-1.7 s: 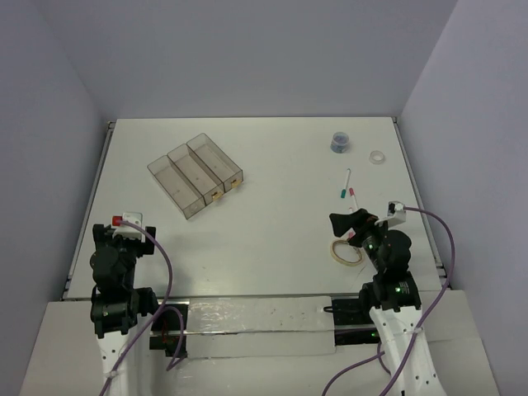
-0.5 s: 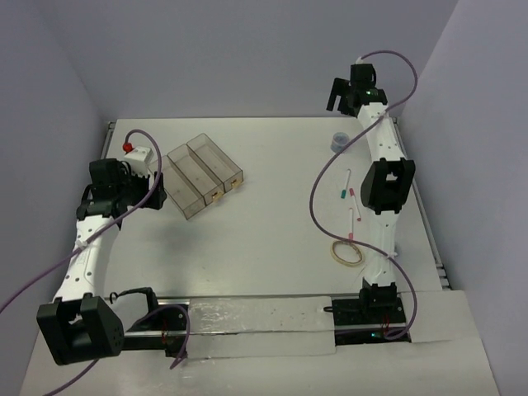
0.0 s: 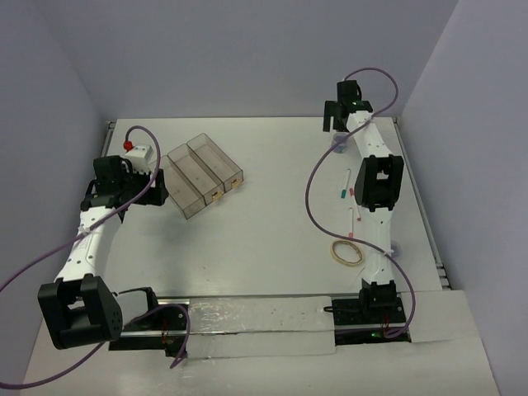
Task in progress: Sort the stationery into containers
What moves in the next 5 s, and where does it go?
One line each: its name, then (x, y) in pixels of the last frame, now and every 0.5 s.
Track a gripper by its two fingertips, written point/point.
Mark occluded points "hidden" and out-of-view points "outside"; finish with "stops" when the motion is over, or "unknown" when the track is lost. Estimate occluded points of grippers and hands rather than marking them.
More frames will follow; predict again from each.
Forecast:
clear jar of paper clips: (340, 142) (332, 142) (323, 143) (223, 138) (222, 157) (226, 167) stops
left gripper: (162, 170)/(167, 196) (161, 169)/(167, 196) (160, 168)/(166, 195) (155, 167)/(162, 193) (155, 168)/(162, 194) (154, 169)/(162, 195) (154, 169)/(162, 195) (153, 169)/(162, 195) (153, 169)/(162, 195) (153, 164)/(164, 190) (153, 158)/(167, 185)
right gripper: (325, 131)/(346, 132) (319, 138)/(339, 138) (313, 144)/(332, 144) (220, 148)/(233, 141) (218, 165)/(232, 158) (222, 173)/(236, 165) (222, 175)/(238, 167) (239, 164)/(257, 157) (263, 148)/(282, 145) (320, 179)/(339, 191) (384, 223)/(404, 255)

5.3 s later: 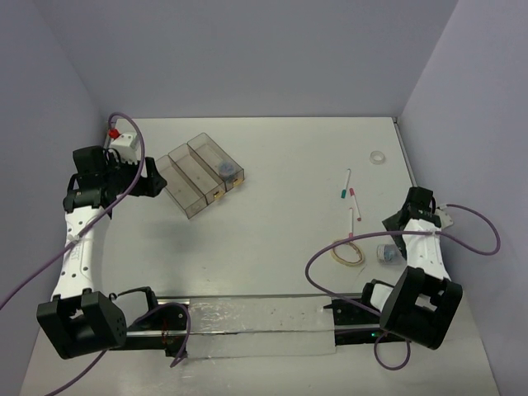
clear jar of paper clips: (389, 253) (383, 253) (380, 254) (375, 256) (369, 259) (365, 261) (365, 260) (364, 258) (365, 220) (288, 148) (224, 135)
beige masking tape roll: (347, 252) (347, 252) (347, 252) (346, 253) (342, 253) (339, 253) stops
left gripper: (152, 158)/(167, 184) (150, 156)/(165, 182) (149, 157)/(163, 181) (150, 157)/(163, 181) (150, 158)/(163, 181) (150, 157)/(164, 180) (149, 157)/(165, 179) (148, 157)/(163, 179) (147, 157)/(162, 179) (142, 148)/(157, 173) (139, 141)/(156, 169)
right gripper: (383, 222)/(404, 256) (378, 220)/(402, 253) (370, 220)/(397, 252) (364, 222)/(392, 253) (357, 228)/(387, 257) (353, 234)/(384, 265) (352, 239)/(382, 268) (355, 242)/(379, 267) (356, 207)/(383, 231) (279, 142)/(303, 150) (215, 130)/(237, 137)

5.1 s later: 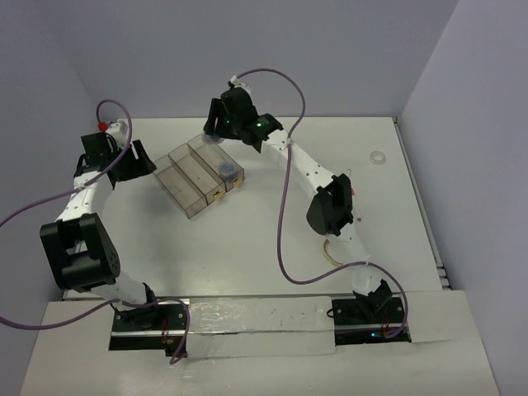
clear jar of paper clips: (213, 135) (210, 148) (211, 153) (213, 157) stops
right gripper: (205, 131)/(226, 138) (202, 144)/(223, 150) (203, 149)/(223, 156) (205, 151)/(225, 159) (205, 151)/(225, 159) (204, 150)/(226, 160) (199, 143)/(225, 155) (248, 134)/(270, 146) (315, 192)/(340, 204) (328, 234)/(354, 245) (332, 245)/(355, 256)

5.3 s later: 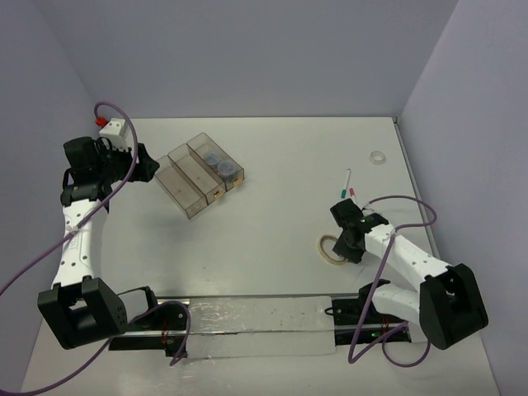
beige masking tape roll: (333, 249) (326, 234) (250, 184) (199, 165) (195, 167) (194, 169) (192, 163) (194, 159) (194, 159) (195, 165) (195, 168)
left gripper: (143, 144)/(159, 166) (141, 144)/(159, 166) (140, 135)/(166, 159) (158, 129)/(184, 155) (172, 130)/(191, 156) (183, 150)/(190, 159) (186, 150)/(190, 154) (188, 147)/(191, 151) (189, 147)/(192, 150) (190, 152)/(193, 156) (194, 150)/(196, 164)
right gripper: (334, 251)/(356, 262) (331, 243)/(338, 248) (258, 195)/(263, 198) (208, 176)/(213, 179) (204, 179)/(209, 181) (204, 179)/(211, 181) (216, 180)/(229, 182) (240, 181)/(257, 185) (251, 181)/(268, 185) (256, 180)/(274, 184) (260, 180)/(278, 184)

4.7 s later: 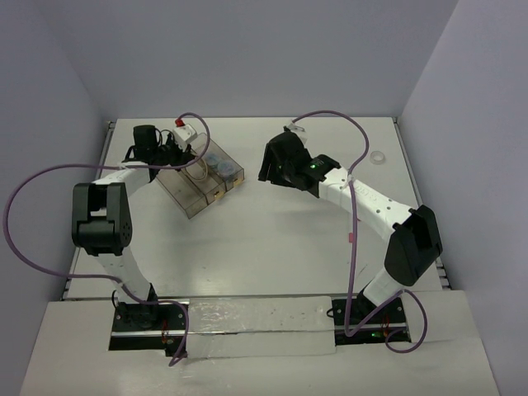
small clear tape roll: (377, 157) (377, 157) (377, 157) (377, 157) (377, 157) (377, 157) (370, 156) (330, 159) (240, 169) (219, 169) (219, 168)
left gripper: (191, 154)/(193, 158) (193, 146)/(194, 161) (190, 139)/(191, 154) (186, 134)/(191, 151) (182, 130)/(193, 149) (182, 132)/(193, 151) (182, 133)/(194, 153) (183, 132)/(198, 154) (185, 128)/(207, 152) (199, 136)/(218, 161) (206, 145)/(220, 164)
right gripper: (259, 180)/(277, 184) (260, 180)/(279, 184) (275, 176)/(294, 182) (331, 158)/(350, 170) (382, 139)/(400, 157) (378, 148)/(392, 164) (369, 153)/(379, 164) (330, 158)/(337, 163) (241, 170)/(247, 174) (222, 171)/(227, 174) (222, 170)/(228, 174)

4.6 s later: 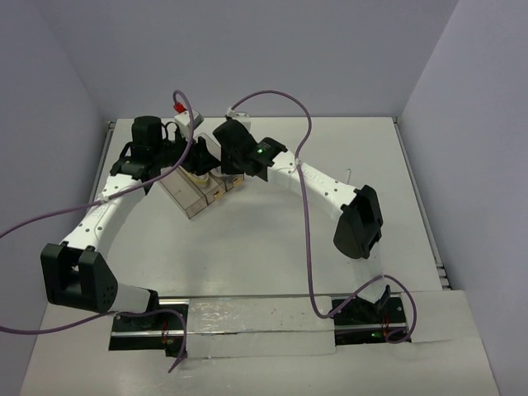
small clear tape roll: (219, 168) (219, 168) (220, 168) (209, 162) (193, 160) (194, 170) stops
left gripper: (202, 138)/(220, 163) (207, 147)/(220, 165) (212, 156)/(220, 166) (205, 156)/(209, 161) (191, 153)/(195, 157) (194, 152)/(199, 164) (192, 126)/(200, 154) (187, 117)/(199, 145) (189, 121)/(201, 150) stops
right gripper: (221, 171)/(227, 174) (222, 170)/(229, 173) (222, 168)/(231, 173) (229, 169)/(242, 173) (249, 169)/(269, 173) (282, 165)/(302, 172) (318, 170)/(340, 179) (344, 194)/(368, 204) (353, 203)/(371, 213) (345, 216)/(365, 227) (341, 227)/(355, 233)

